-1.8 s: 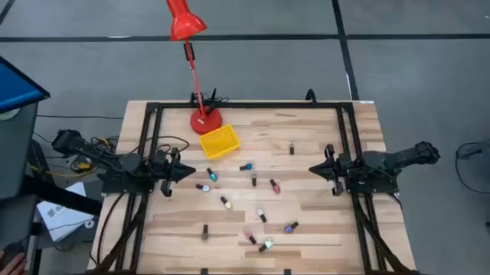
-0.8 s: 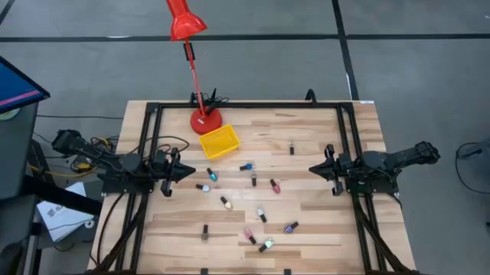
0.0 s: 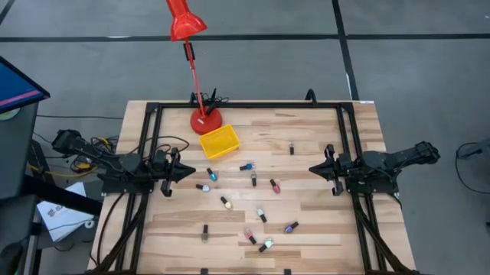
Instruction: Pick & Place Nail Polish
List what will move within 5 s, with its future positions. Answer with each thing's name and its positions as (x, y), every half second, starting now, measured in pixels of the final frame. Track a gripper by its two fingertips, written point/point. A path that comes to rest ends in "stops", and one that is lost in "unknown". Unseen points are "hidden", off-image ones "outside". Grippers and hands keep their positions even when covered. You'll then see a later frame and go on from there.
pale blue nail polish bottle: (203, 187) (203, 187) (203, 187) (203, 187) (203, 187) (203, 187) (203, 187) (203, 187) (203, 187) (203, 186) (214, 165)
robot's left gripper: (196, 170)/(196, 170) (195, 168)/(195, 168) (186, 158)/(186, 158) (187, 179)/(187, 179) (200, 185)/(197, 195) (203, 181)/(203, 194) (201, 180)/(201, 193) (203, 182)/(203, 195) (205, 183)/(205, 192) (206, 185)/(207, 190) (222, 166)/(223, 170)
robot's right gripper: (310, 169)/(310, 169) (310, 169)/(310, 169) (310, 165)/(310, 165) (319, 149)/(319, 149) (316, 147)/(316, 147) stops

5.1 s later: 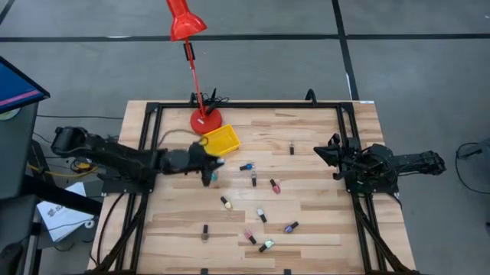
pale blue nail polish bottle: (217, 160) (215, 137) (216, 144) (217, 151) stops
robot's left gripper: (221, 156)/(224, 160) (218, 136)/(221, 140) (217, 141)/(220, 146) (220, 132)/(225, 142) (201, 109)/(209, 119) (202, 112)/(209, 123) stops
robot's right gripper: (315, 148)/(315, 148) (314, 149)/(314, 149) (314, 149)/(314, 149) (317, 135)/(317, 135) (302, 132)/(302, 132) (290, 153)/(298, 151) (285, 156)/(294, 152) (288, 155)/(291, 154) (287, 155)/(289, 154) (285, 145)/(284, 136) (287, 155)/(284, 147)

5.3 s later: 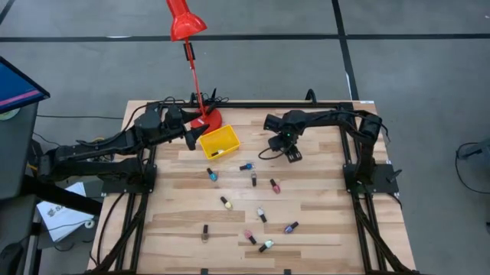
robot's left gripper: (202, 114)/(209, 124) (202, 114)/(209, 124) (202, 114)/(209, 124) (197, 111)/(203, 122) (192, 108)/(199, 119) (192, 108)/(199, 119) (192, 108)/(199, 120) (198, 117)/(203, 129) (219, 158)/(217, 172) (220, 171)/(215, 184) (217, 171)/(213, 184)
robot's right gripper: (287, 154)/(285, 149) (284, 151)/(284, 149) (249, 123)/(249, 121) (215, 141)/(215, 139) (214, 142)/(214, 139) (218, 144)/(217, 141) (217, 140)/(217, 132) (248, 92)/(248, 82) (330, 91)/(331, 79) (369, 109)/(368, 100) (382, 120)/(381, 112)

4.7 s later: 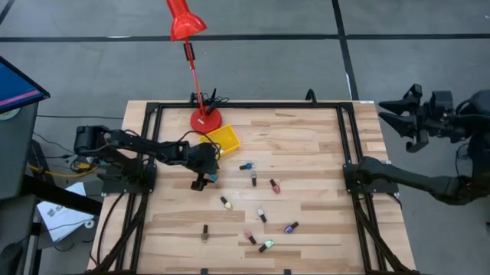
teal nail polish bottle: (212, 174) (212, 174) (212, 176) (211, 160) (210, 143) (210, 135) (212, 139) (214, 142) (216, 144) stops
robot's left gripper: (219, 169)/(214, 182) (216, 172)/(213, 183) (212, 174)/(211, 179) (213, 174)/(213, 179) (211, 144)/(213, 149) (213, 136)/(215, 140) (215, 142)/(218, 147) (215, 143)/(218, 148) (216, 141)/(220, 151) (213, 131)/(217, 142) (200, 124)/(204, 135)
robot's right gripper: (377, 113)/(376, 104) (378, 124)/(377, 117) (361, 129)/(360, 124) (321, 144)/(321, 144) (309, 156)/(309, 156) (307, 154)/(307, 154) (306, 154)/(306, 154) (303, 151)/(303, 151) (299, 151)/(301, 149) (286, 162)/(289, 159) (267, 183)/(276, 175)

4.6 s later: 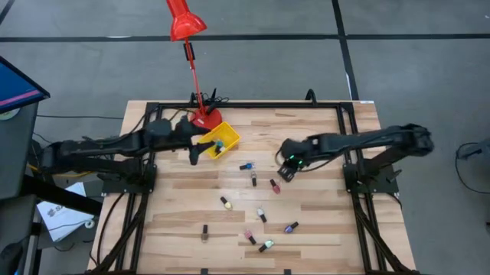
dark pink nail polish bottle: (275, 186) (275, 186) (275, 186) (267, 173) (259, 159) hidden hidden hidden hidden hidden (226, 137)
robot's left gripper: (210, 130)/(214, 142) (198, 122)/(202, 134) stops
robot's right gripper: (282, 168)/(285, 164) (265, 185)/(274, 178) (267, 190)/(273, 186) (269, 189)/(271, 188) (258, 164)/(259, 163) (225, 128)/(227, 126) (217, 128)/(219, 126) (218, 133)/(219, 131) (219, 132)/(221, 130) (219, 133)/(222, 129) (240, 135)/(247, 130)

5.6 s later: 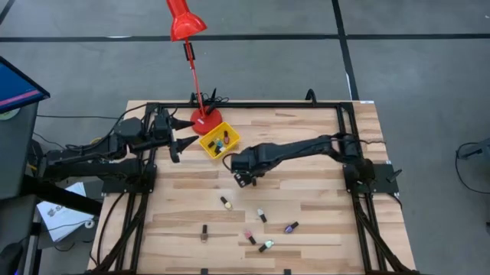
robot's right gripper: (247, 177)/(260, 170) (245, 182)/(257, 175) (251, 181)/(254, 178) (248, 176)/(252, 174) (230, 149)/(233, 147) (219, 133)/(222, 130) stops

